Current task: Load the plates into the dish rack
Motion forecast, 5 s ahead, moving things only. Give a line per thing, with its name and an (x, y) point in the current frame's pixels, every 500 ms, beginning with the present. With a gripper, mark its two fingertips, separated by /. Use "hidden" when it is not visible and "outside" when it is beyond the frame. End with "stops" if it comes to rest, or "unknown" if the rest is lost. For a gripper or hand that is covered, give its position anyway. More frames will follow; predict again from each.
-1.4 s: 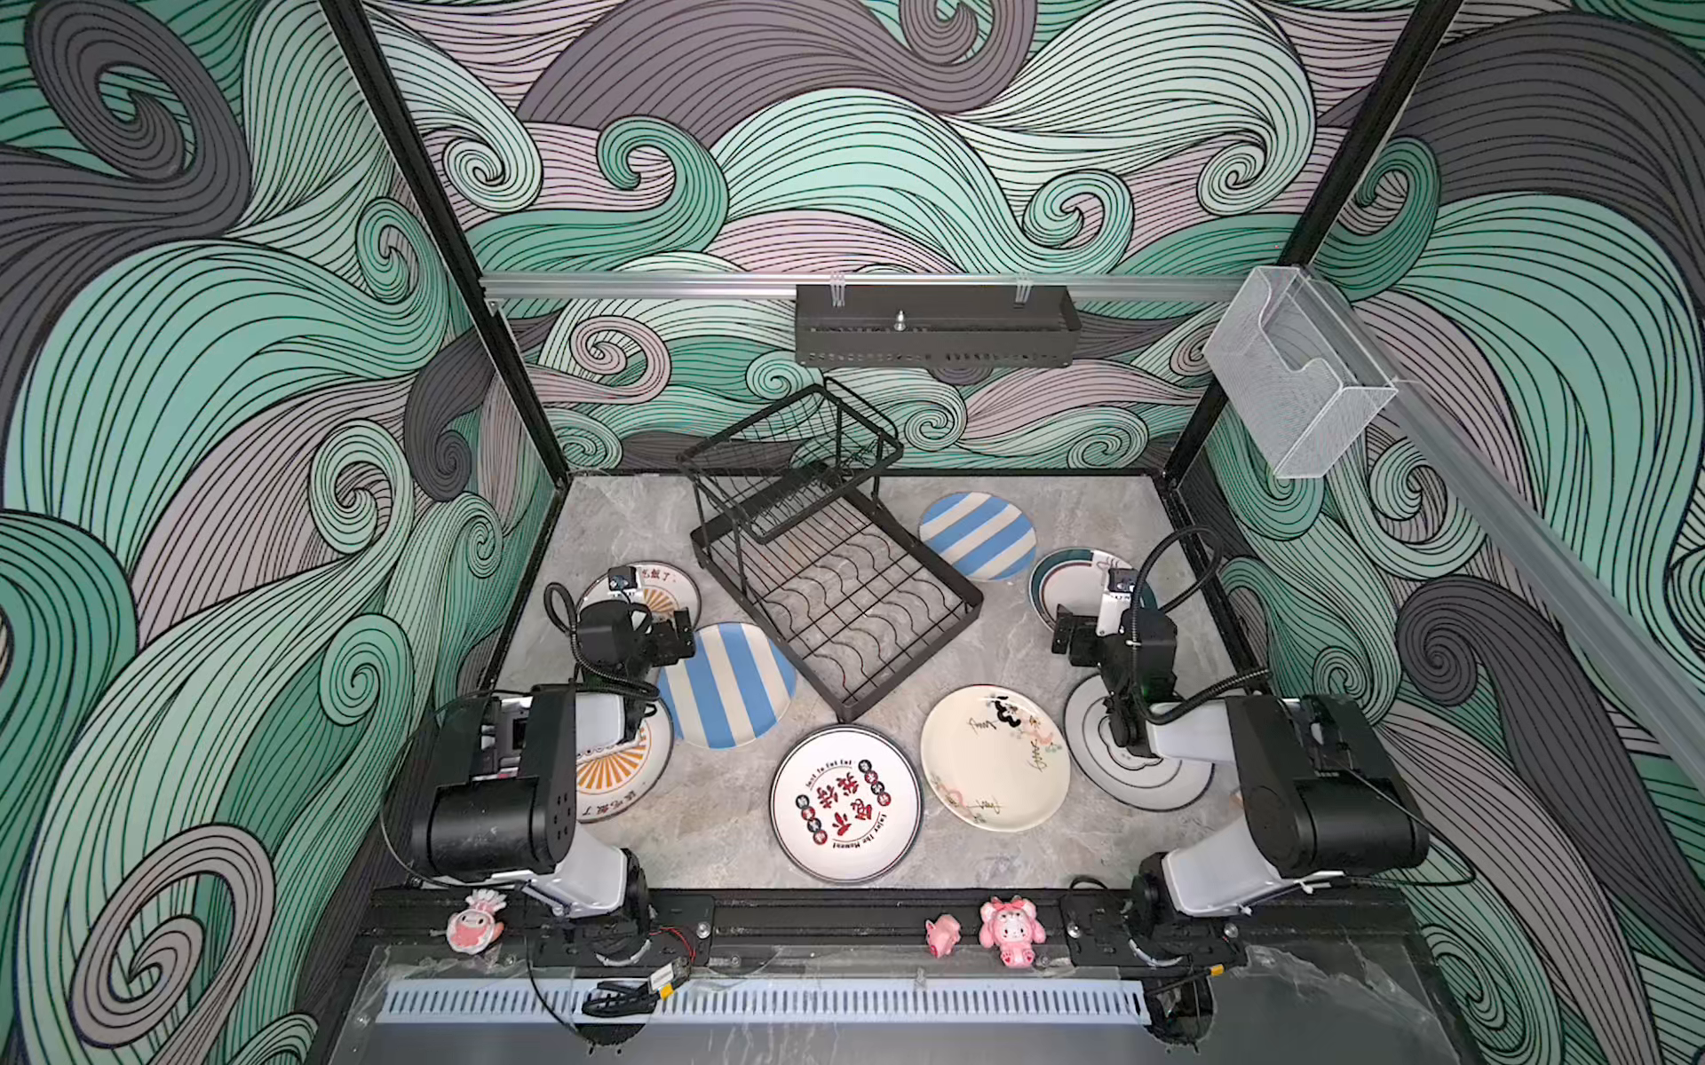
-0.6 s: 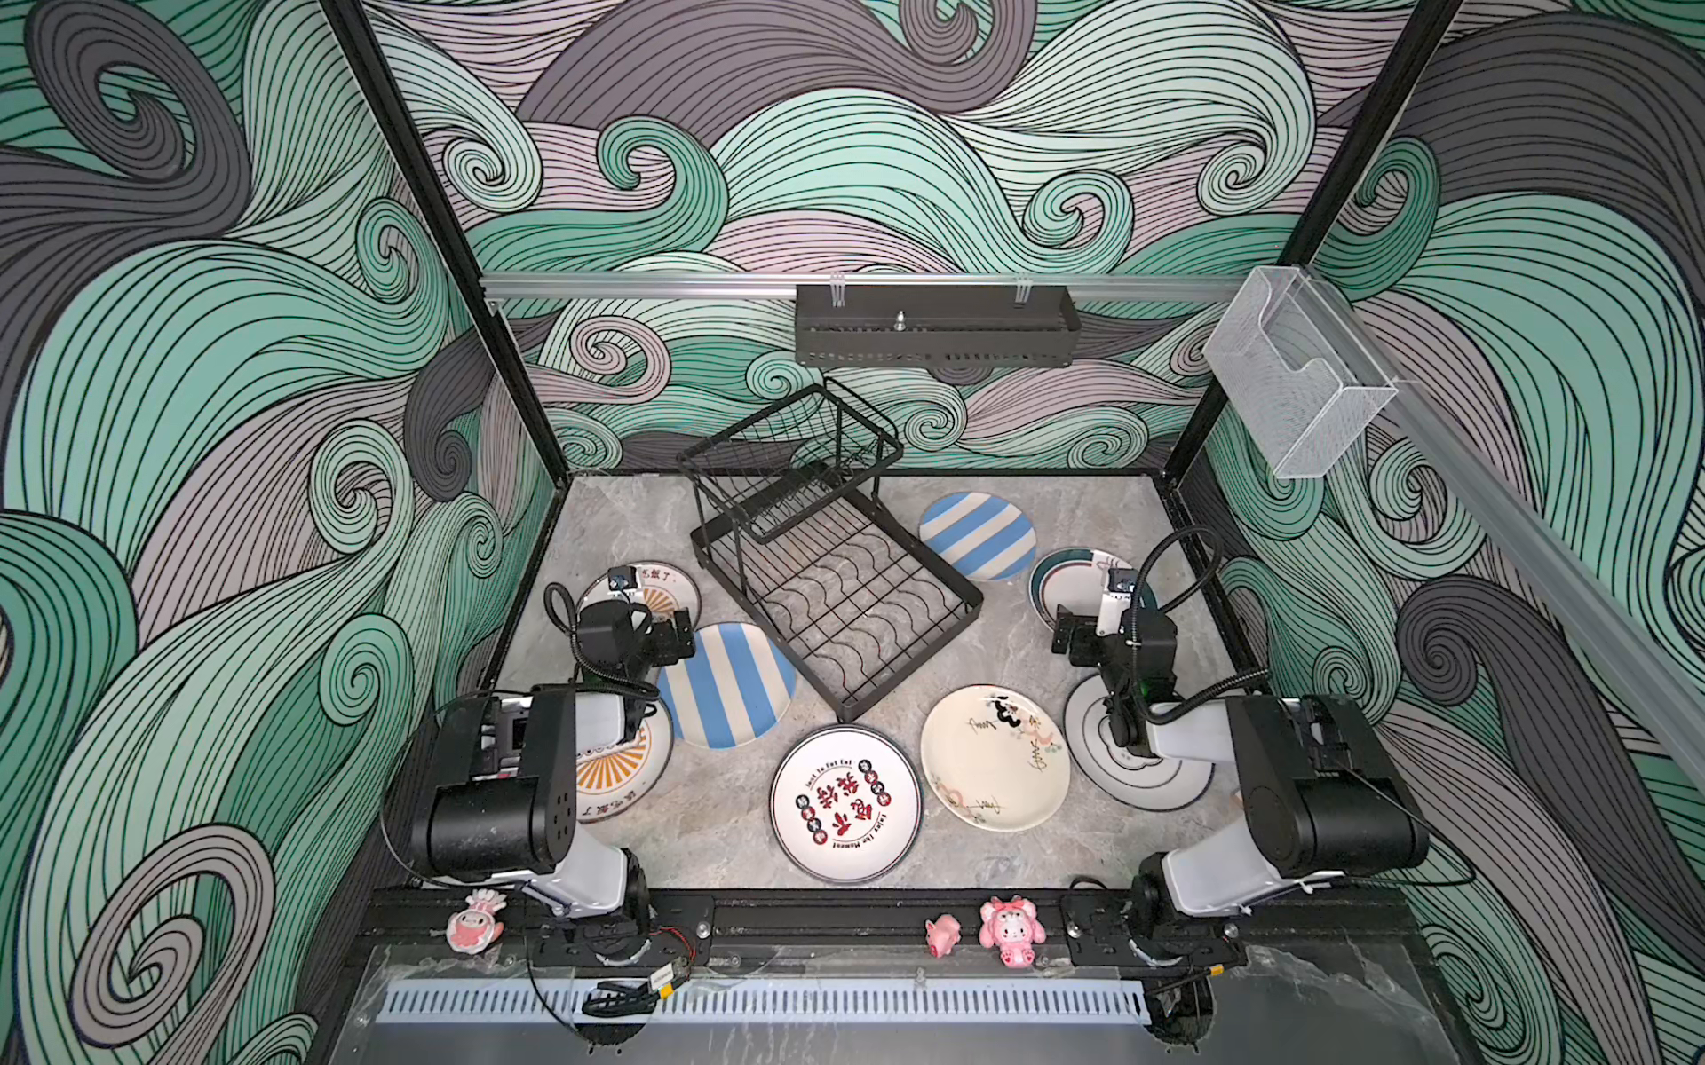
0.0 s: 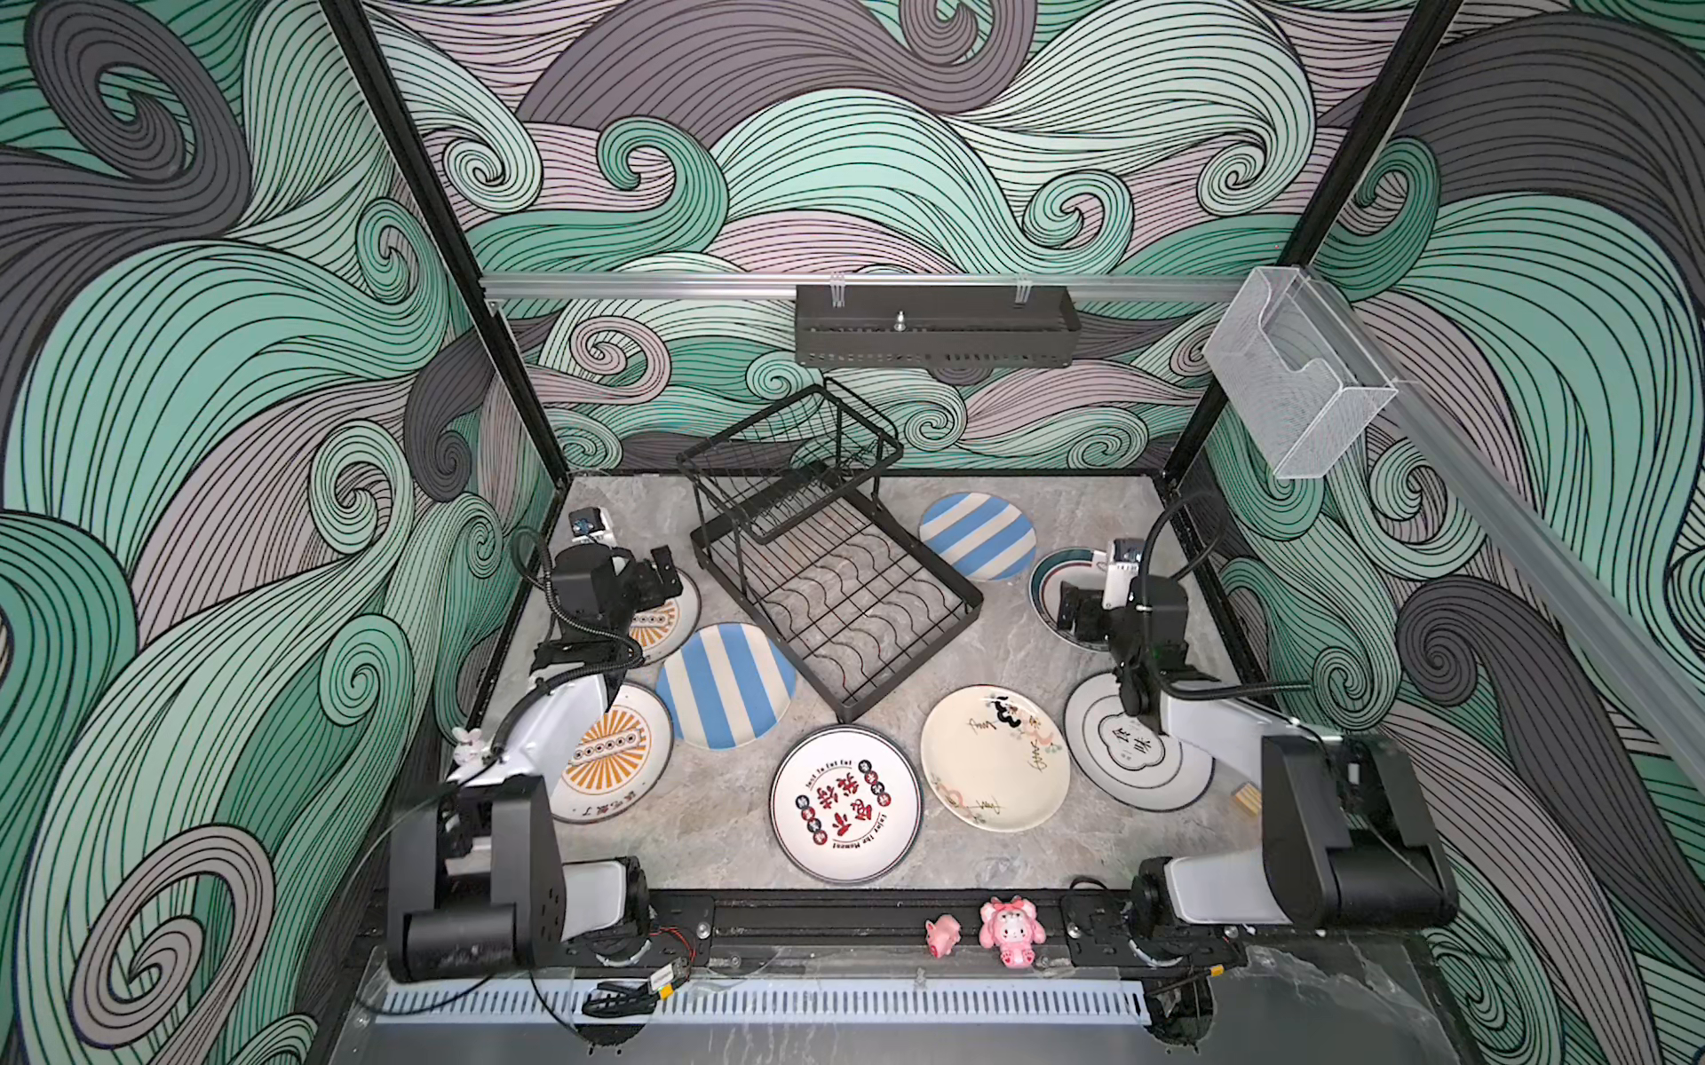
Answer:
white plate with red characters: (847, 804) (847, 804) (847, 804) (847, 804) (847, 804) (847, 804) (846, 804) (845, 804) (840, 804) (858, 785) (898, 750)
robot's left gripper: (604, 561)/(666, 547) (666, 594)/(728, 579) (707, 723)/(765, 710) (720, 760)/(778, 748) (733, 768)/(791, 761) (743, 766)/(799, 760) (753, 771)/(807, 766) (769, 776)/(820, 775) (776, 776)/(825, 777) (765, 782)/(816, 782) (763, 706)/(821, 711)
robot's right gripper: (1061, 587)/(1124, 589) (980, 592)/(1031, 583) (921, 789)/(963, 784) (894, 813)/(937, 816) (904, 807)/(943, 818) (892, 811)/(929, 824) (894, 812)/(922, 824) (889, 810)/(909, 822) (899, 818)/(903, 821) (901, 815)/(904, 817) (951, 772)/(954, 772)

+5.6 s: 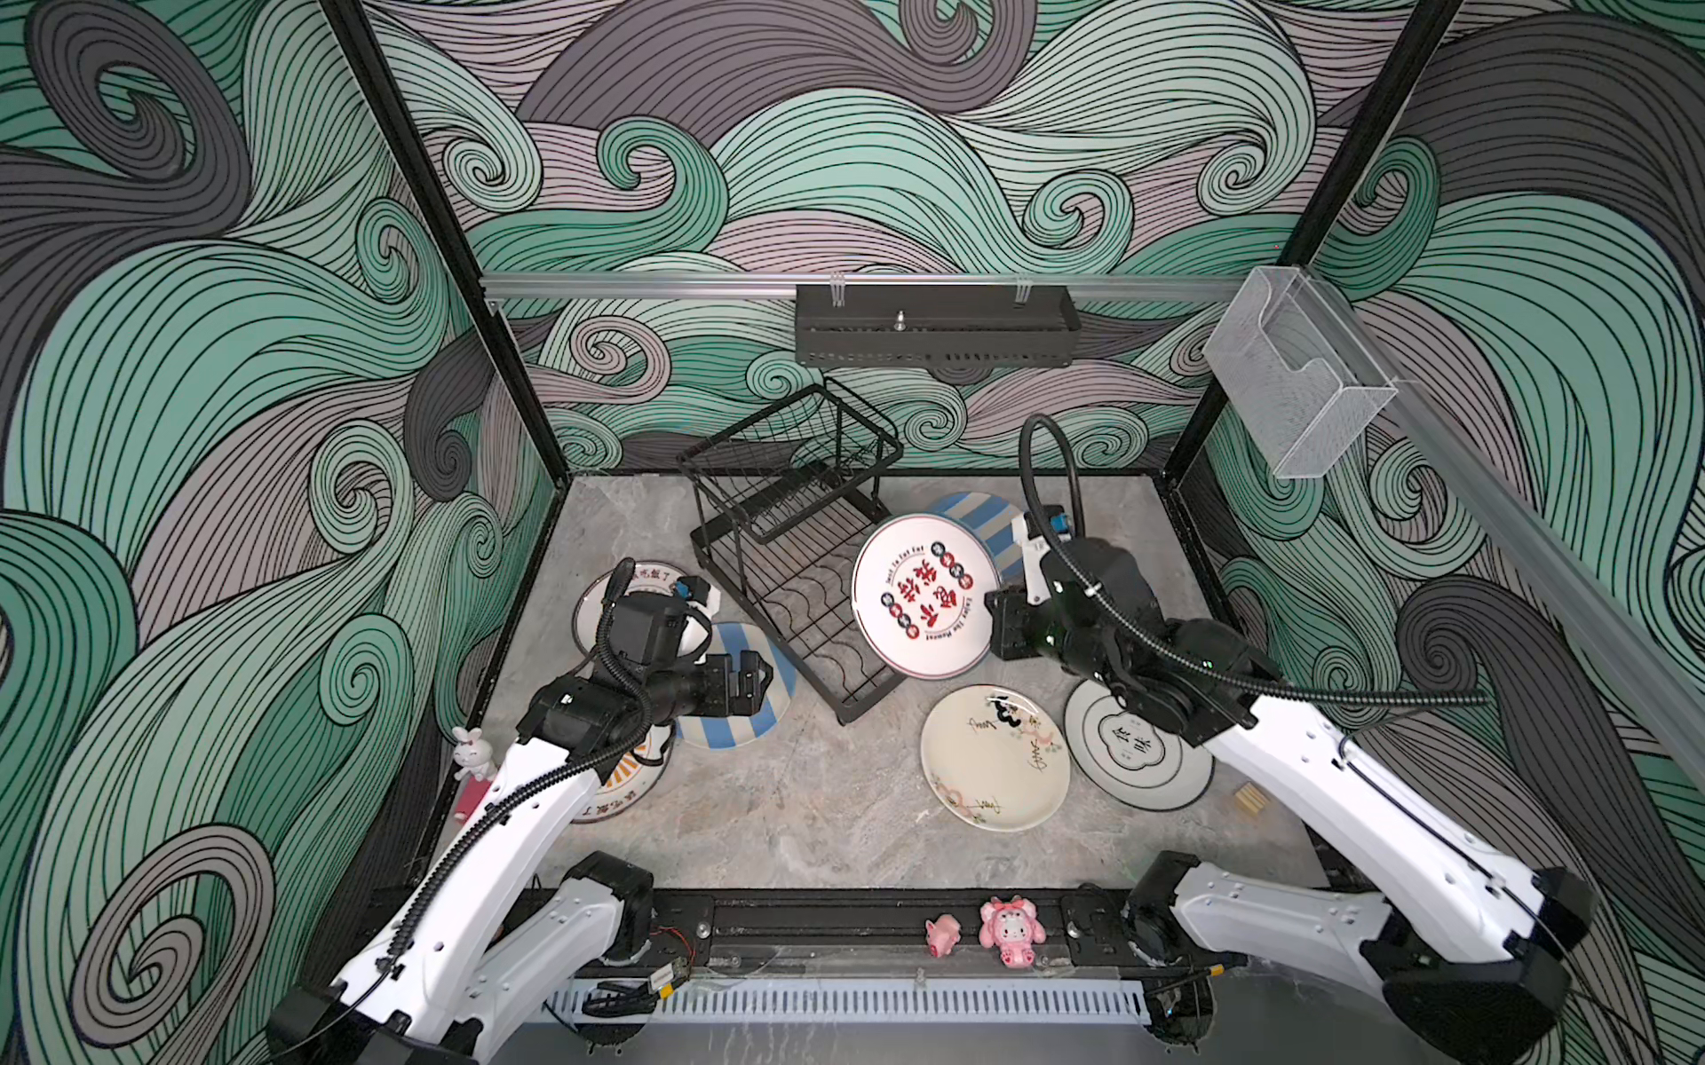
white plate with red characters: (927, 596) (903, 437) (865, 385) (845, 371) (832, 385) (823, 398) stops
robot's left gripper: (710, 669)/(773, 672) (709, 670)/(771, 670) (743, 678)/(800, 675) (760, 670)/(819, 669) (752, 678)/(812, 677) stops
robot's right gripper: (988, 602)/(992, 602) (958, 440)/(962, 439) (909, 387)/(913, 386) (891, 383)/(895, 382) (879, 394)/(882, 393) (871, 405)/(875, 404) (872, 409)/(876, 407) (864, 411)/(867, 410) (862, 412)/(887, 404) (864, 413)/(893, 405) (868, 413)/(880, 409)

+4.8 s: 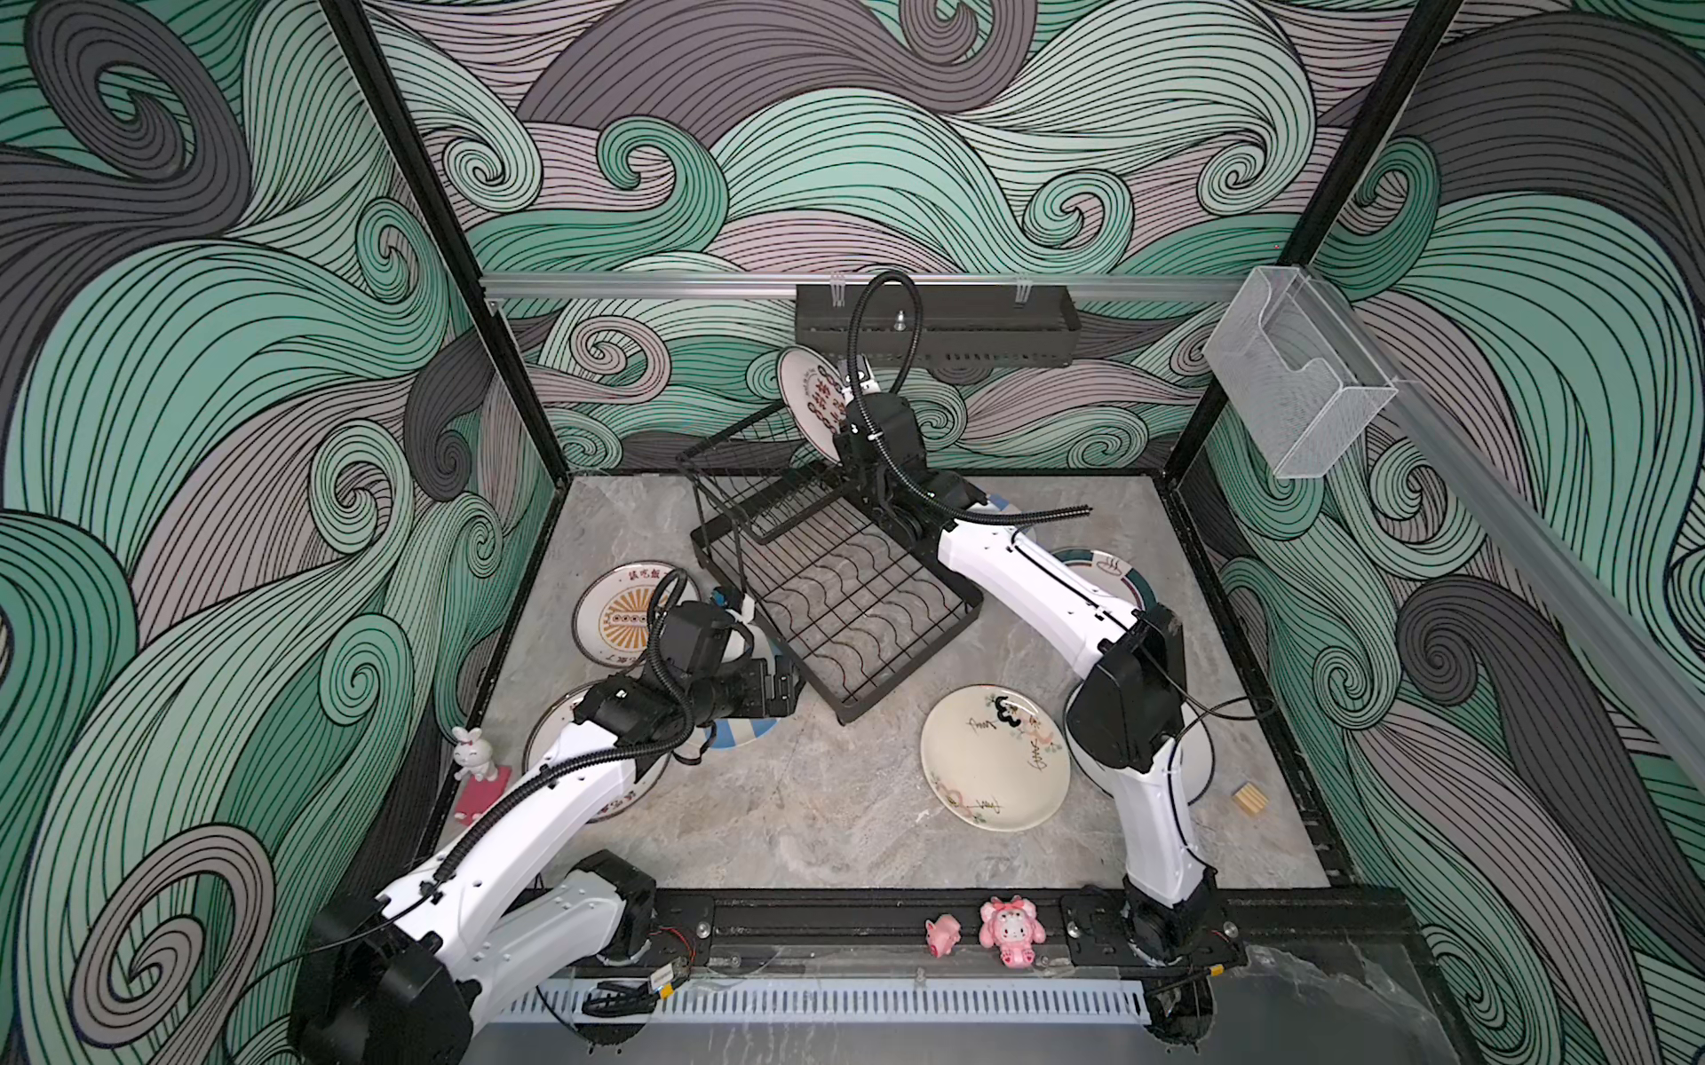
white plate with red characters: (821, 407) (818, 405) (813, 398) (808, 389) (802, 372) (801, 366) (805, 384) (809, 402) stops
robot's right gripper: (864, 412)/(891, 403) (868, 408)/(871, 407) (868, 407)/(870, 406) (863, 393)/(866, 392) (859, 370)/(862, 369) (860, 374)/(862, 373) (856, 396)/(858, 396) (861, 413)/(863, 413) (861, 406)/(903, 396) (900, 396)/(969, 377) (990, 607)/(1058, 593)

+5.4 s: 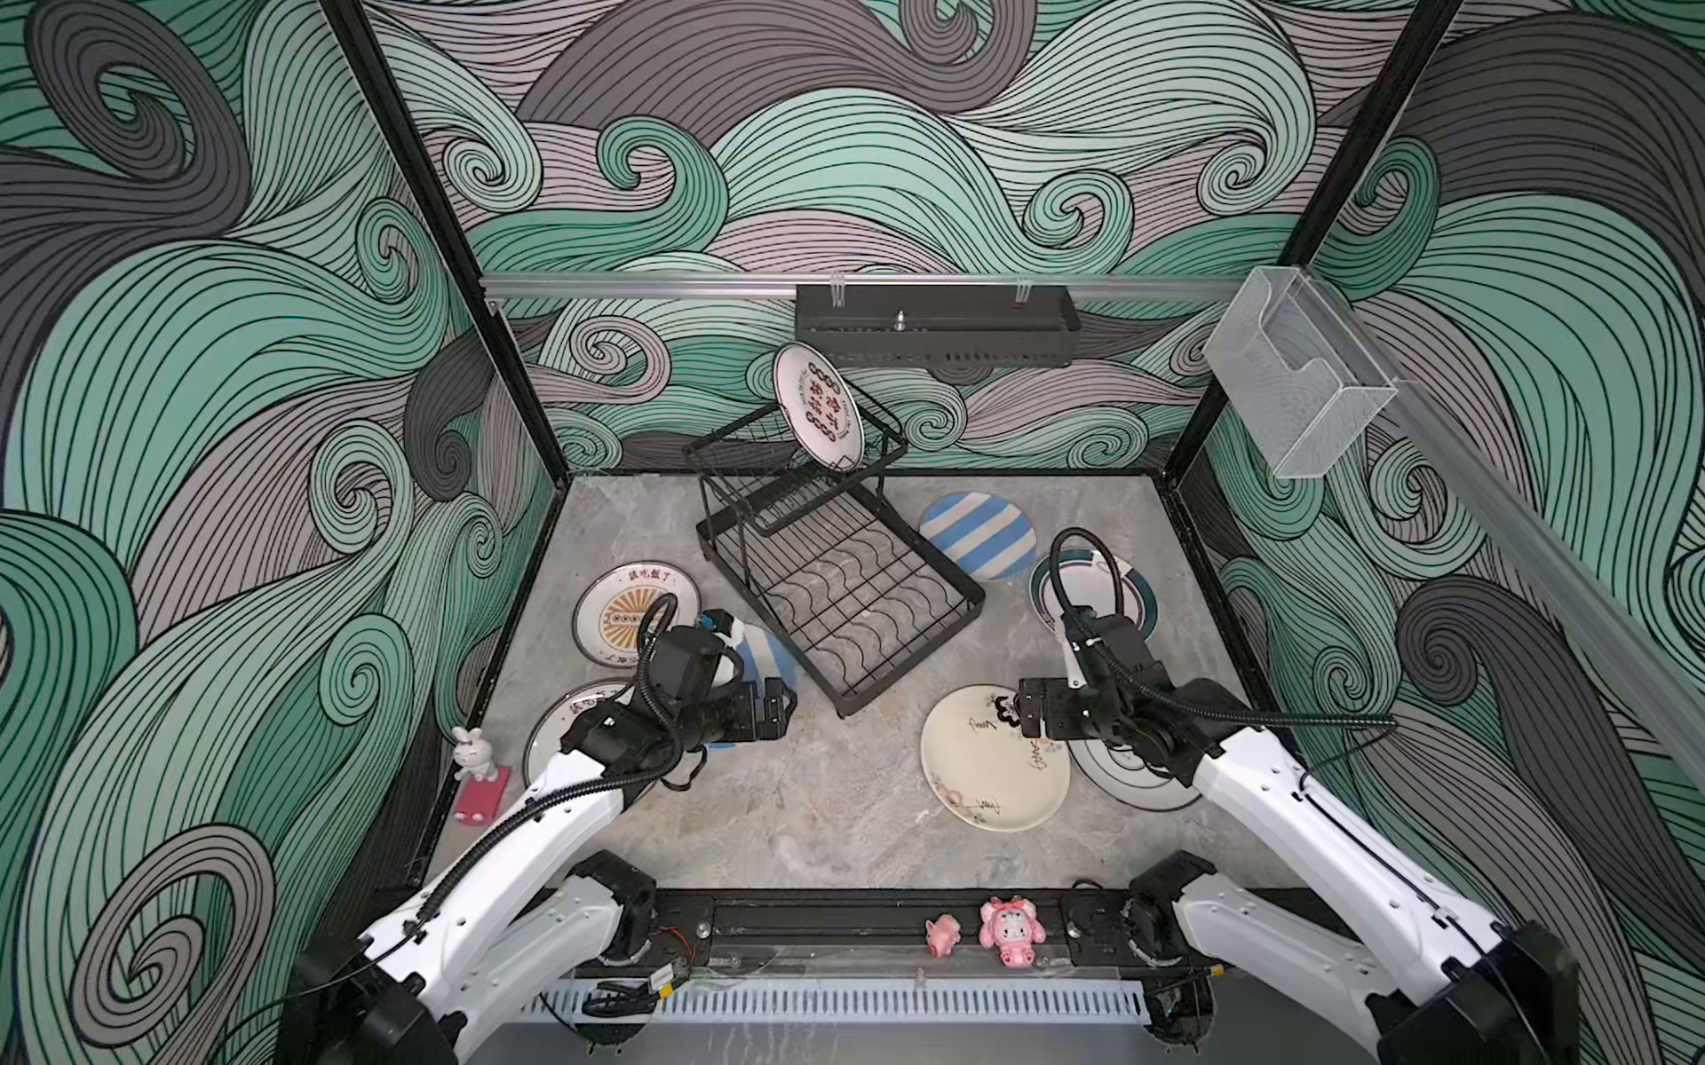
cream floral plate: (994, 759) (994, 759) (994, 759) (994, 759) (991, 758) (976, 753) (962, 749) stops
robot's left gripper: (736, 699)/(796, 697) (744, 739)/(799, 735) (754, 741)/(808, 739) (763, 748)/(817, 748) (773, 747)/(828, 752) (795, 746)/(851, 760) (819, 748)/(874, 768) (841, 738)/(896, 760) (869, 730)/(923, 755) (881, 732)/(933, 761) (884, 741)/(935, 771)
robot's right gripper: (1017, 703)/(1085, 701) (1018, 736)/(1084, 742) (1019, 747)/(1084, 759) (1016, 762)/(1078, 778) (1006, 756)/(1067, 773) (989, 752)/(1043, 762) (983, 746)/(1024, 759) (998, 744)/(1021, 757) stops

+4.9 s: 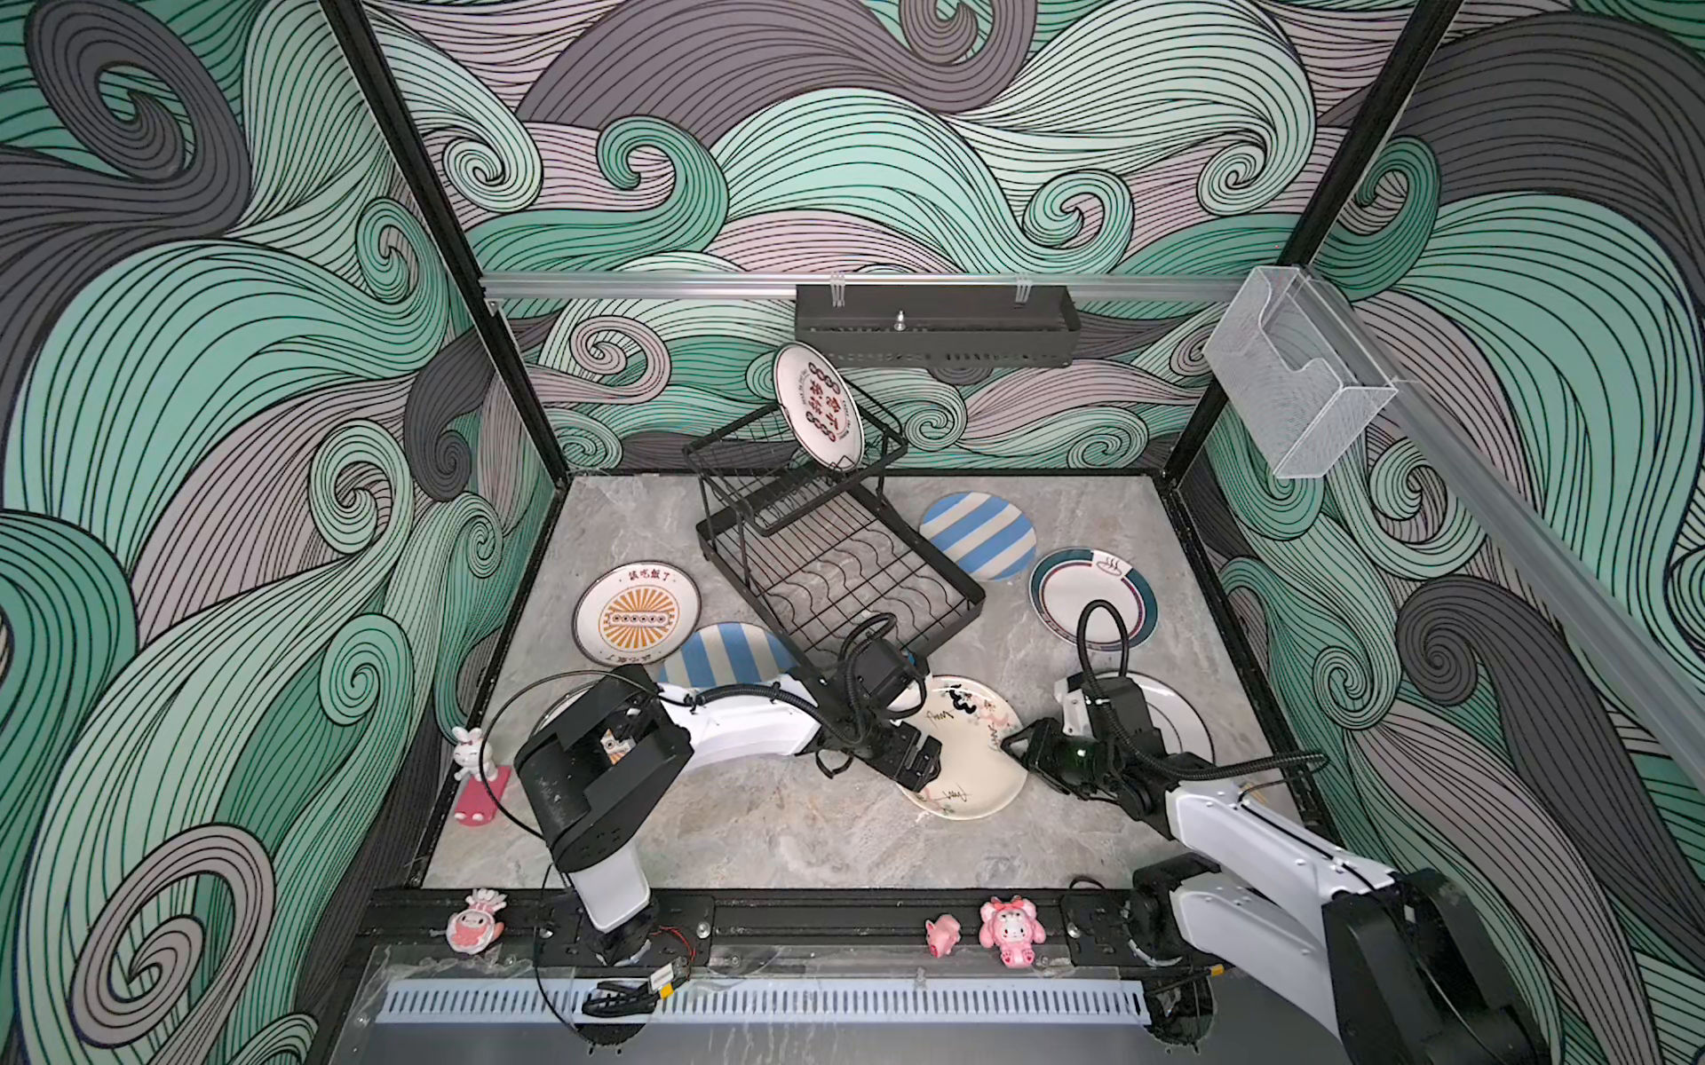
cream floral plate: (959, 748) (961, 746) (963, 744) (971, 737) (987, 698) (976, 607) (908, 491) (841, 423) (813, 404) stops
robot's left gripper: (883, 739)/(935, 768) (886, 745)/(937, 775) (890, 747)/(939, 779) (891, 750)/(941, 782) (876, 714)/(929, 739) (782, 679)/(836, 688) (743, 648)/(797, 648) stops
robot's right gripper: (1002, 747)/(1016, 758) (1001, 753)/(1013, 762) (1002, 756)/(1009, 762) (1012, 744)/(1015, 746) (1040, 686)/(1044, 688) (1047, 622)/(1051, 622) (950, 461)/(955, 460) (866, 405)/(871, 403) (850, 378)/(855, 375) stops

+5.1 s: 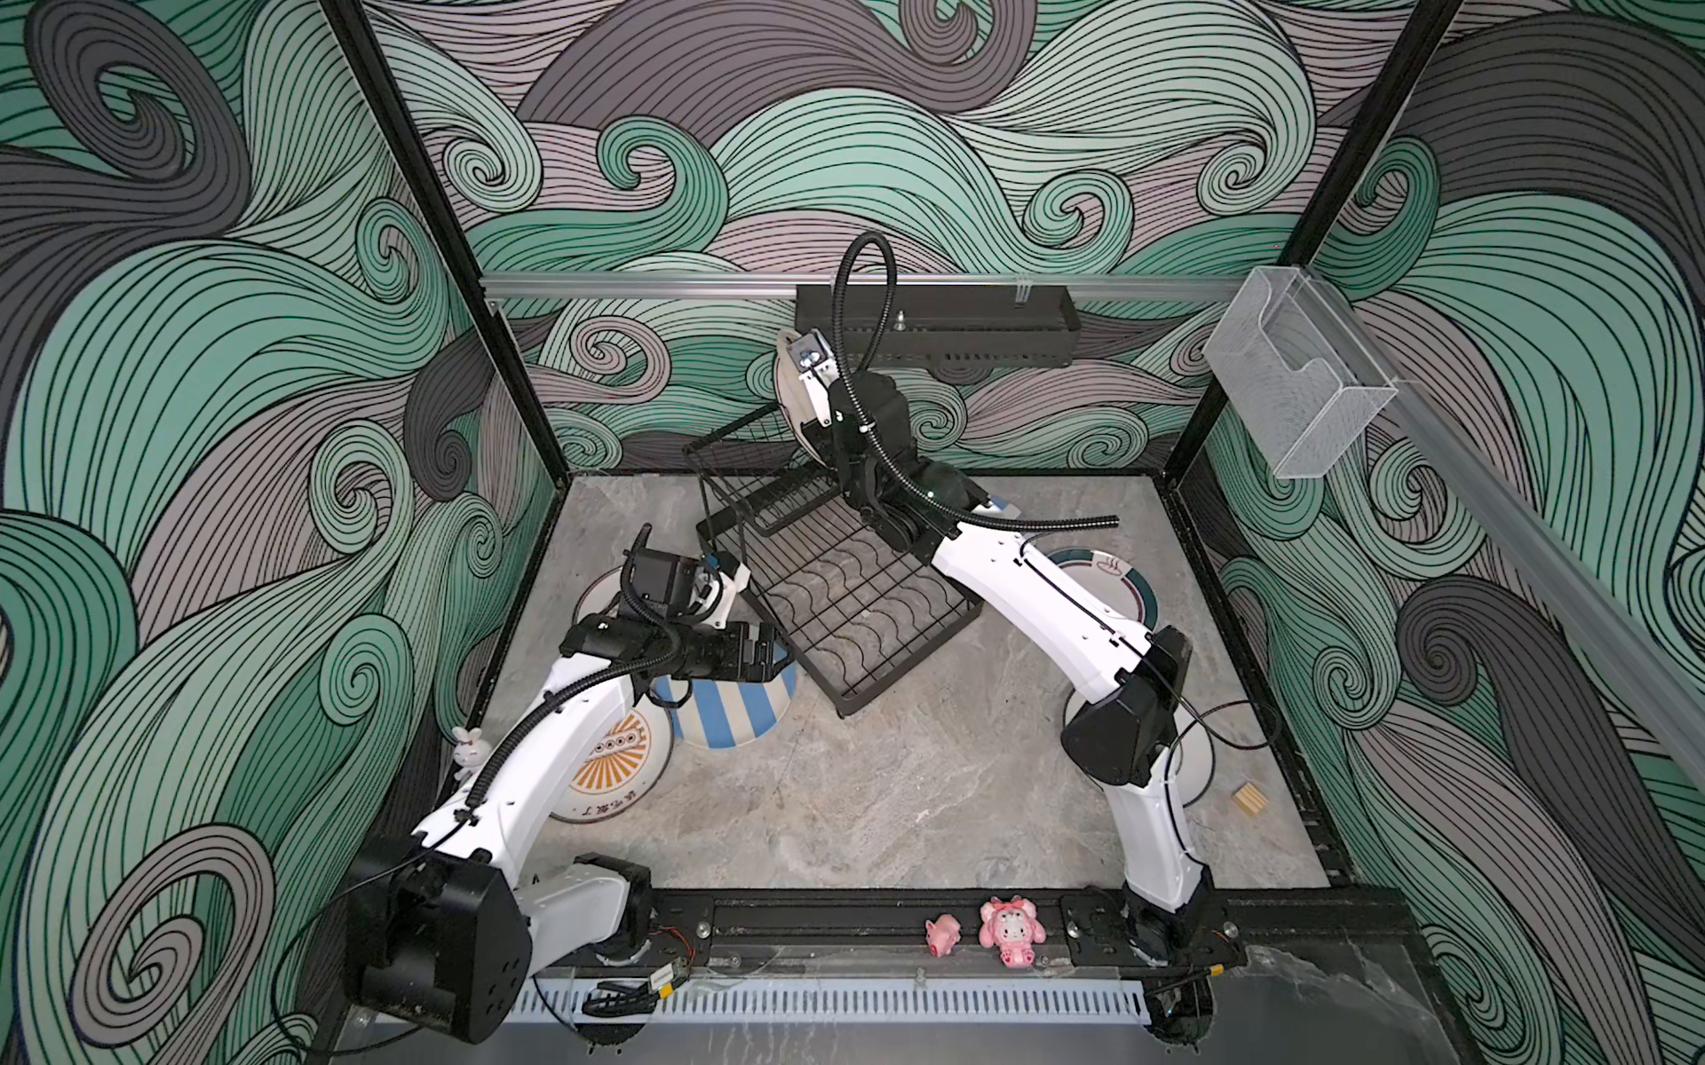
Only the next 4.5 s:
robot's right gripper: (843, 379)/(847, 377) (846, 389)/(851, 387) (839, 392)/(844, 389) (831, 397)/(835, 395) (832, 396)/(836, 394) (823, 398)/(832, 393) (806, 409)/(841, 390) (837, 394)/(891, 367) (946, 527)/(1005, 502) (1027, 684)/(1093, 674)

